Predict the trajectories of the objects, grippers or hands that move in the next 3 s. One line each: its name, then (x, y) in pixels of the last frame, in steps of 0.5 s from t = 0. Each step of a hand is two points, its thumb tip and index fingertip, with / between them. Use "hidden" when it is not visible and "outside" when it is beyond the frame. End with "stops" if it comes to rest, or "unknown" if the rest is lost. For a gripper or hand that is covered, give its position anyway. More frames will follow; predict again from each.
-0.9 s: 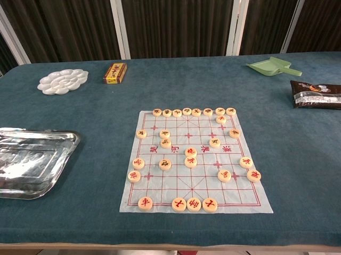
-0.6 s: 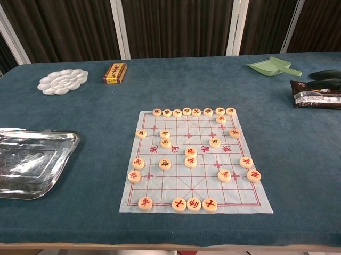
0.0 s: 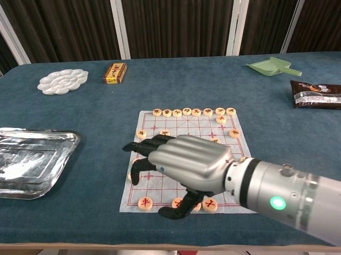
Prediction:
round wooden xiangqi piece with red chariot character: (145, 203) (145, 203) (147, 205) (146, 196) (149, 191) (150, 188) (150, 188)
silver five-fingered robot hand: (159, 212)/(135, 184) (153, 212)/(135, 191) (149, 212)/(141, 200) (148, 203)/(140, 190) (151, 195)/(139, 180) (221, 168)/(202, 128) (300, 141)/(274, 75)

